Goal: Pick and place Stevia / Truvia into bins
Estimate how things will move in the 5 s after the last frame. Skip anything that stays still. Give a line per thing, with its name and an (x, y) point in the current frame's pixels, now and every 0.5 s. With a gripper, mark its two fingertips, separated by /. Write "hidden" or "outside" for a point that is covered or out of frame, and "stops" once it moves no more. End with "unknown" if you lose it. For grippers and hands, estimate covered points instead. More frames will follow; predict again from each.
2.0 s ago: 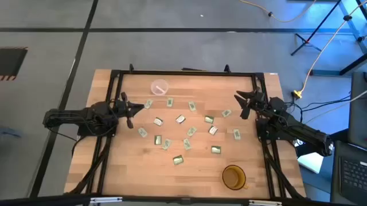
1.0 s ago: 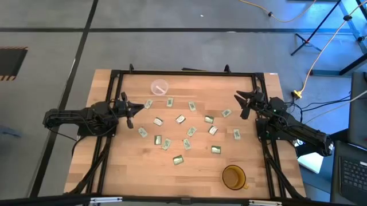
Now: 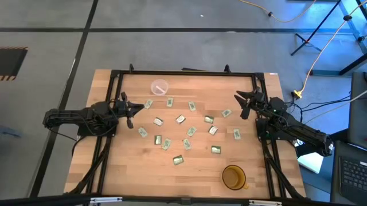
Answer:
robot's left gripper: (145, 106)/(145, 107) (144, 105)/(145, 106) (145, 106)/(145, 107) (144, 103)/(145, 107) (144, 101)/(147, 106) (145, 101)/(149, 105) (148, 100)/(153, 103) (147, 103)/(151, 106) (148, 104)/(151, 106) (149, 104)/(151, 105) (151, 103)/(151, 103)

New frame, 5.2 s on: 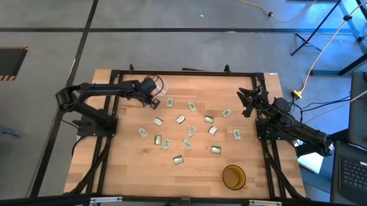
robot's left gripper: (152, 99)/(152, 99) (160, 88)/(160, 88) (159, 87)/(160, 87) (158, 86)/(159, 87) (165, 78)/(166, 79) (174, 100)/(174, 103) (172, 101)/(173, 105) (172, 102)/(173, 106) (172, 106)/(172, 107) (173, 106)/(173, 106) (175, 100)/(175, 100)

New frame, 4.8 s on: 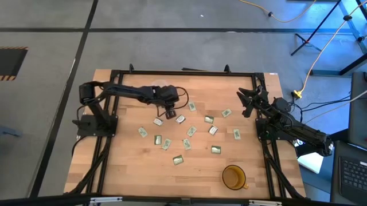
robot's left gripper: (175, 105)/(175, 105) (168, 90)/(168, 90) (161, 87)/(161, 87) (161, 88)/(161, 89) (166, 91)/(167, 93) (163, 118)/(163, 121) (162, 119)/(162, 122) (162, 122)/(162, 122) (164, 118)/(164, 118) (164, 91)/(164, 91) (161, 86)/(161, 86)

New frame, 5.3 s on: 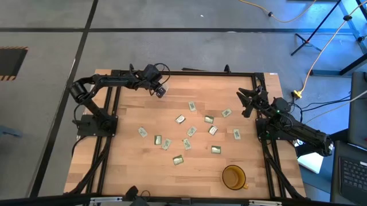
green and white sweetener packet: (181, 119) (181, 119) (181, 119) (181, 119) (181, 119) (178, 114) (167, 94) (165, 92) (162, 90) stops
robot's left gripper: (161, 86)/(161, 86) (161, 83)/(163, 85) (177, 95)/(178, 98) (179, 118)/(179, 121) (178, 119)/(178, 121) (177, 118)/(177, 118) (162, 92)/(162, 92) (157, 89)/(157, 89) (158, 90)/(159, 90) (158, 85)/(160, 88) (153, 101)/(154, 103)

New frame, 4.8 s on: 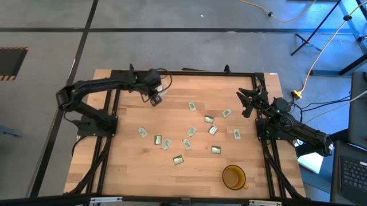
robot's left gripper: (155, 92)/(157, 94) (148, 113)/(149, 116) (143, 125)/(144, 127) (139, 128)/(141, 130) (139, 129)/(140, 130) (144, 128)/(144, 128) (159, 110)/(159, 110) (158, 88)/(158, 88) (157, 87)/(157, 87) (155, 84)/(156, 85) (168, 87)/(169, 89)

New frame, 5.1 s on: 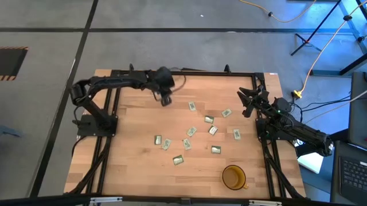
green and white sweetener packet: (158, 140) (158, 140) hidden hidden hidden (162, 128) (166, 113) hidden hidden hidden hidden
robot's left gripper: (171, 93)/(172, 95) (165, 125)/(165, 127) (161, 133)/(161, 137) (158, 137)/(158, 140) (159, 136)/(159, 137) (163, 128)/(163, 129) (163, 97)/(163, 98) (160, 86)/(160, 86) (159, 83)/(160, 85) (179, 84)/(179, 87) (189, 101)/(189, 105)

